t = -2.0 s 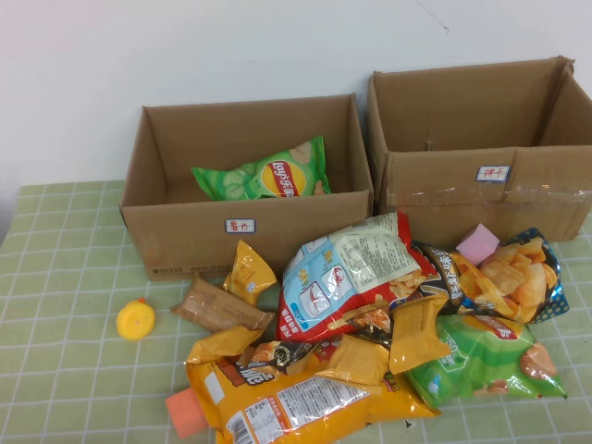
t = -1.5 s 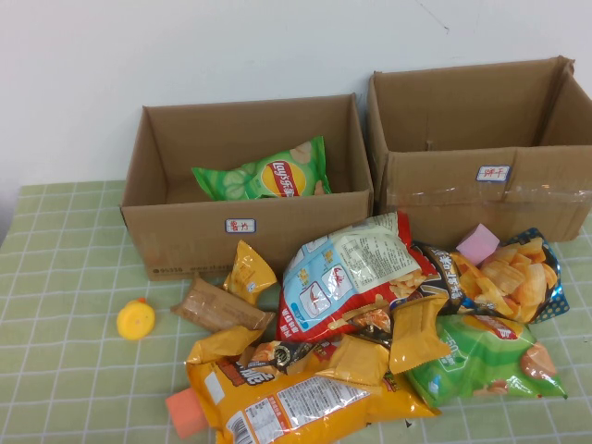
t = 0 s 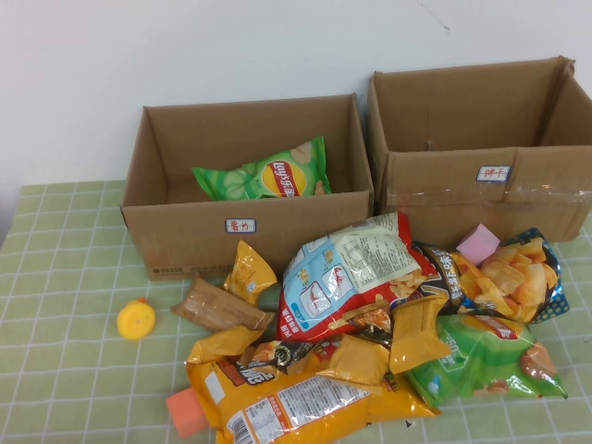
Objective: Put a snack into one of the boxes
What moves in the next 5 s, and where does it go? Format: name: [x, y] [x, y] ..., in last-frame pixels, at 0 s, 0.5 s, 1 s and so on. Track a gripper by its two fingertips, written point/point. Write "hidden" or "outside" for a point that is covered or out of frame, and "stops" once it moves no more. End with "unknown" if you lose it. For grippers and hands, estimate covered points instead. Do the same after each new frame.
blue Vikar chip bag: [483, 279] [483, 279] [483, 279] [483, 279] [483, 279] [480, 281] [475, 283] [441, 239] [386, 163] [332, 88] [277, 71]
robot's right gripper: outside outside outside [530, 295]/[584, 284] [531, 278]/[587, 266] [511, 286]/[565, 285] [506, 287]/[548, 289] [541, 253]/[550, 252] outside [455, 33]/[458, 32] [334, 64]/[337, 64]

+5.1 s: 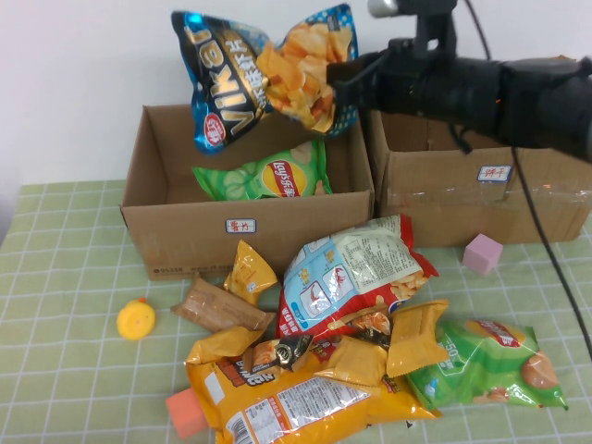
blue Vikar chip bag: [265, 76] [278, 164] stops
small yellow snack packet: [415, 338] [415, 338] [415, 338] [415, 338] [415, 338] [415, 338] [415, 338] [415, 338] [415, 338] [412, 327] [440, 270]
robot's right gripper: [330, 73]/[333, 72] [322, 92]/[350, 88] [317, 73]/[319, 71] [431, 208]/[431, 208] [482, 276]/[482, 275] [480, 299]/[481, 298] [468, 373]/[468, 373] [417, 341]/[458, 325] [397, 344]/[442, 337] [396, 329]/[416, 325] [489, 190]/[511, 176]

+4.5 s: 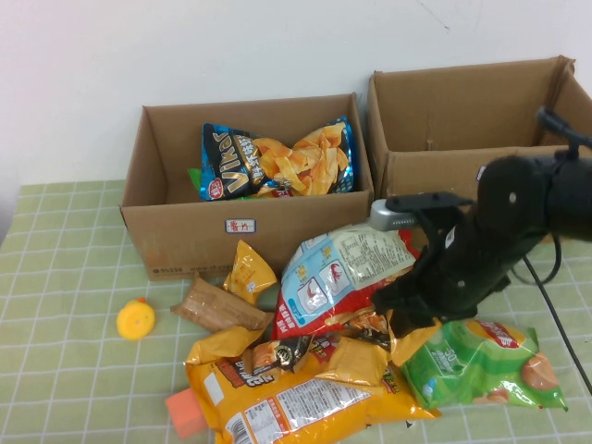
small yellow snack packet: [412, 327] [440, 270] [469, 214] [498, 157] hidden hidden hidden hidden hidden hidden hidden
small yellow snack packet: [355, 362] [356, 361] [357, 361] [358, 361] [358, 361] [358, 361] [361, 359] [363, 358] [379, 328] [432, 203] [489, 91]
robot's right gripper: [396, 329]/[416, 325] [489, 190]/[511, 176] [513, 84]/[539, 73] [520, 83]/[565, 74] [485, 154]/[490, 152] [397, 261]/[397, 261] [373, 376]/[377, 347] [339, 389]/[349, 331] [358, 352]/[362, 338] [414, 184]/[421, 171] [502, 54]/[514, 51]

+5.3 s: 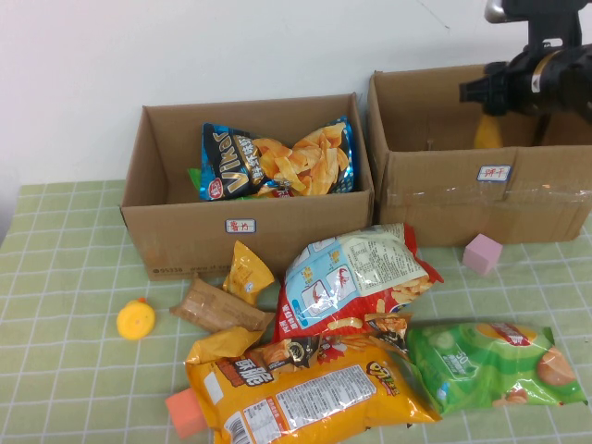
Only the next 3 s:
robot's right gripper: [485, 91]/[520, 88] [575, 33]/[579, 33] outside outside outside outside outside

